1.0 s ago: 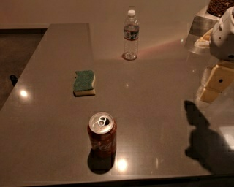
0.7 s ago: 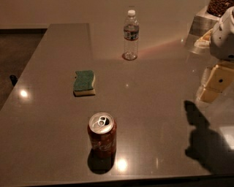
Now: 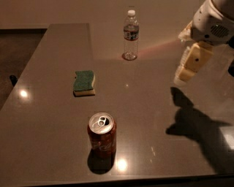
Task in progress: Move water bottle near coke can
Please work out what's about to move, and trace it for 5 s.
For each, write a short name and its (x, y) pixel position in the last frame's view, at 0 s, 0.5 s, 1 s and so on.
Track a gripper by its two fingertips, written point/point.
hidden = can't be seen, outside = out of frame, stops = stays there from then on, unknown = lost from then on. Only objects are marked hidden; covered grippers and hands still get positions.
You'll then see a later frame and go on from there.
clear plastic water bottle: (131, 37) (131, 37) (131, 37) (131, 37) (131, 37) (131, 37) (131, 37) (132, 38) (132, 50) (132, 68) (135, 88)
robot gripper: (178, 83)/(180, 37) (155, 66)/(170, 27) (140, 51)/(161, 20) (129, 41)/(152, 14) (123, 35)/(143, 15) (121, 33)/(137, 17) (122, 33)/(135, 20) (124, 34)/(132, 22) (125, 46)/(131, 34) (126, 66)/(130, 50) (129, 89)/(132, 69)

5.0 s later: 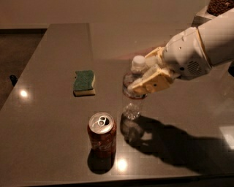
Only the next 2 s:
clear plastic water bottle: (135, 88) (135, 100) (132, 109) (131, 112) (131, 114)
robot gripper: (129, 89)/(132, 69) (132, 102)/(131, 80) (132, 113)/(127, 88) (131, 117)/(126, 89) (133, 122)/(125, 89)

